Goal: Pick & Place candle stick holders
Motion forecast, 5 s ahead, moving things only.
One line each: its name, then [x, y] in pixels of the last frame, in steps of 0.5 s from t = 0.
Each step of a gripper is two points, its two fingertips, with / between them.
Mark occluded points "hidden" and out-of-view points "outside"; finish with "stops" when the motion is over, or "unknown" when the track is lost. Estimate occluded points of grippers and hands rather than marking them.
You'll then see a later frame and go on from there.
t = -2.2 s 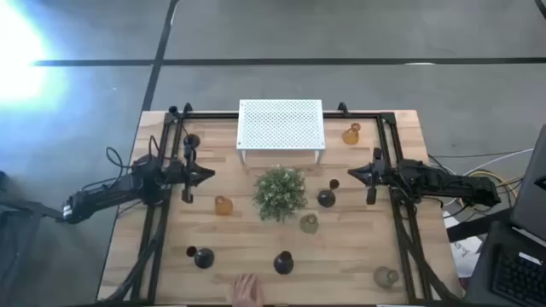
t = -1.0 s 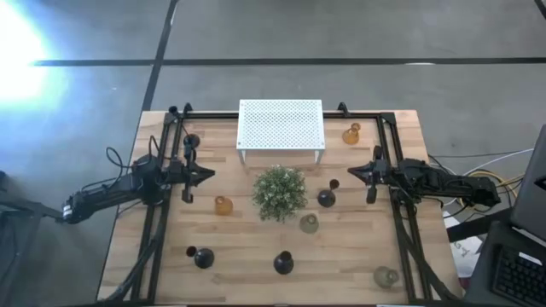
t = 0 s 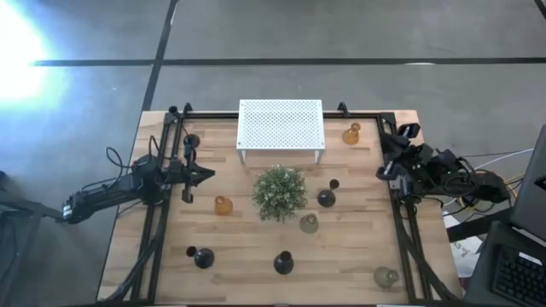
black candlestick holder: [284, 262] [284, 262] [284, 262] [284, 262] [284, 262] [284, 262] [284, 262] [284, 262] [290, 225] [297, 180] [304, 134]
robot's right gripper: [378, 132]/[378, 132] [361, 124]/[361, 124] [357, 127]/[357, 127] [329, 179]/[329, 179] [312, 230]/[312, 229] [293, 244]/[293, 243] [292, 257]/[290, 247] [284, 266]/[281, 257] [284, 260]/[284, 260] [303, 211]/[303, 211] [310, 121]/[310, 121]

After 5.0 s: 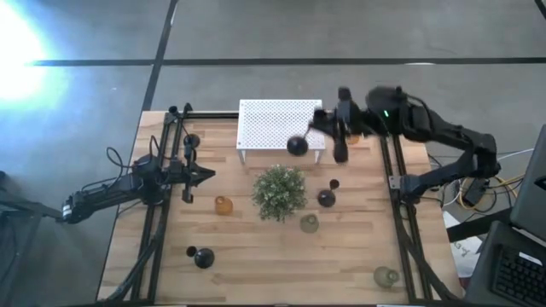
black candlestick holder: [304, 134] [306, 96] [310, 79] [311, 81] [311, 86] [311, 92] stops
robot's right gripper: [310, 121]/[310, 121] [308, 83]/[308, 83] [311, 69]/[311, 68] [313, 70]/[313, 70] [315, 79]/[315, 79] [314, 83]/[315, 83] [314, 82]/[314, 82] [313, 82]/[315, 80] [311, 81]/[319, 75] [321, 92]/[332, 82] [350, 115]/[357, 105]

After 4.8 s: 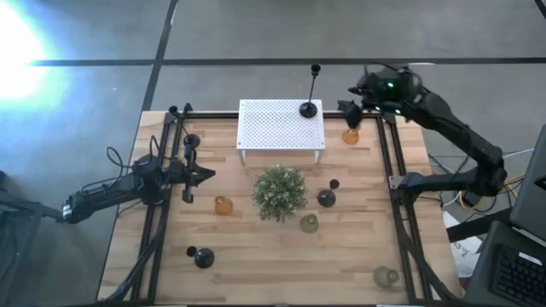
robot's left gripper: [217, 174]/[217, 176] [217, 174]/[217, 176] [217, 174]/[217, 176] [213, 166]/[213, 168] [202, 150]/[203, 152] [196, 139]/[203, 145] [182, 137]/[192, 140] [181, 135]/[191, 138] [177, 131]/[188, 132] [180, 125]/[191, 127] [188, 123]/[189, 123]
robot's right gripper: [339, 102]/[348, 92] [358, 132]/[364, 123] [358, 158]/[360, 150] [367, 162]/[367, 162] [367, 164]/[367, 164] [366, 164]/[366, 164] [366, 164]/[366, 164] [365, 162]/[365, 162] stops

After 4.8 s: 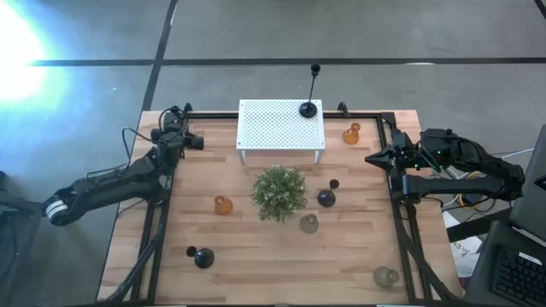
black candlestick holder: [186, 129] [186, 128] [187, 127] [188, 126] [188, 127] [188, 128] [188, 129] [191, 128] [196, 122] [198, 112] [219, 105]
robot's left gripper: [183, 124]/[188, 125] [193, 121]/[193, 121] [204, 128]/[205, 128] [184, 130]/[187, 131] [184, 126]/[195, 129] [185, 119]/[196, 122] [188, 118]/[190, 118] [192, 118]/[193, 118] [198, 112]/[198, 112] [199, 101]/[199, 101] [224, 97]/[224, 98]

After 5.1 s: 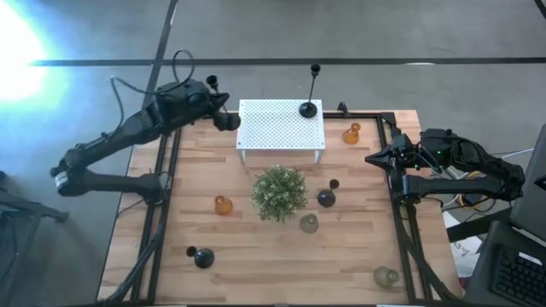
black candlestick holder: [224, 104] [241, 89] [253, 88] stops
robot's left gripper: [227, 94]/[228, 94] [245, 80]/[246, 80] [256, 79]/[257, 79] [259, 83]/[259, 83] [254, 85]/[256, 86] [250, 81]/[257, 86] [221, 82]/[230, 89] [213, 109]/[215, 119] [209, 150]/[207, 160] [202, 170]/[203, 179] [198, 179]/[201, 188]

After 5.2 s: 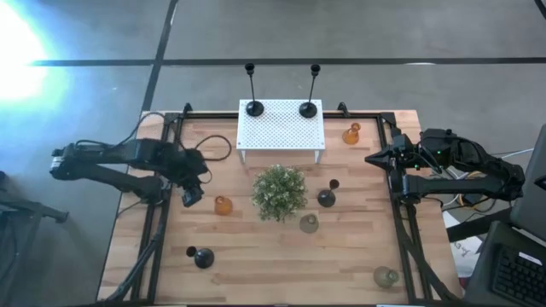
black candlestick holder: [200, 257] [200, 257] [200, 257] [200, 257] [200, 257] [200, 257] [204, 247] [208, 238] [212, 229] [222, 191] [232, 154]
robot's left gripper: [200, 183]/[203, 192] [188, 198]/[190, 207] [176, 220]/[179, 231] [180, 239]/[182, 251] [192, 249]/[193, 261] [199, 246]/[200, 259] [203, 250]/[203, 261] [206, 257]/[205, 258] [218, 226]/[219, 227] [235, 170]/[236, 171] [238, 129]/[238, 130]

